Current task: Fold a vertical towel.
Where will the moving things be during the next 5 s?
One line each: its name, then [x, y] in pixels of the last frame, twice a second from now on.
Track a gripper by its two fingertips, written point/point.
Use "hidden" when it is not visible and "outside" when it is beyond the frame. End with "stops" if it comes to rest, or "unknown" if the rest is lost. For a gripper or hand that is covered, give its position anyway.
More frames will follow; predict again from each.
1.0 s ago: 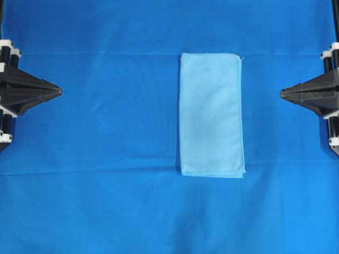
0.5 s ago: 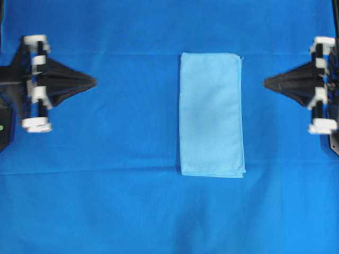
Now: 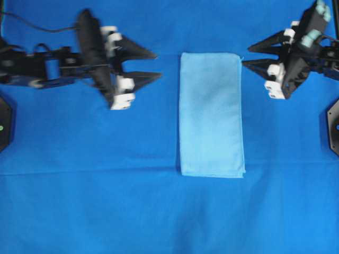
light blue towel: [211, 115] [211, 115] [212, 113] [212, 112] [209, 99] [209, 94] [211, 99] [210, 117] [210, 120] stops
left gripper: [157, 56]/[162, 75] [177, 50]/[186, 70] [182, 54]/[185, 62] [185, 56]/[184, 59] [184, 42]/[184, 45] [184, 40]/[183, 44] [184, 60]/[184, 63] [181, 107]/[181, 110] [181, 130]/[181, 135] [178, 129]/[177, 143] [176, 127]/[173, 152]
right gripper: [248, 49]/[242, 63] [241, 49]/[233, 63] [236, 54]/[235, 60] [235, 56]/[235, 58] [235, 43]/[236, 46] [239, 39]/[240, 42] [245, 53]/[246, 55] [240, 100]/[240, 103] [238, 123]/[238, 127] [242, 124]/[242, 134] [245, 125]/[246, 142]

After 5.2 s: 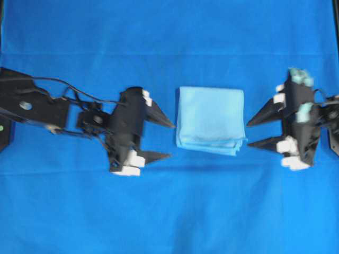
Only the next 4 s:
left gripper: [175, 126]/[172, 156] [126, 102]/[123, 134] [70, 83]/[69, 115] [44, 80]/[43, 111] [43, 78]/[43, 108] stops
right gripper: [247, 125]/[247, 145] [279, 94]/[280, 117] [297, 80]/[296, 102] [296, 77]/[295, 97] stops

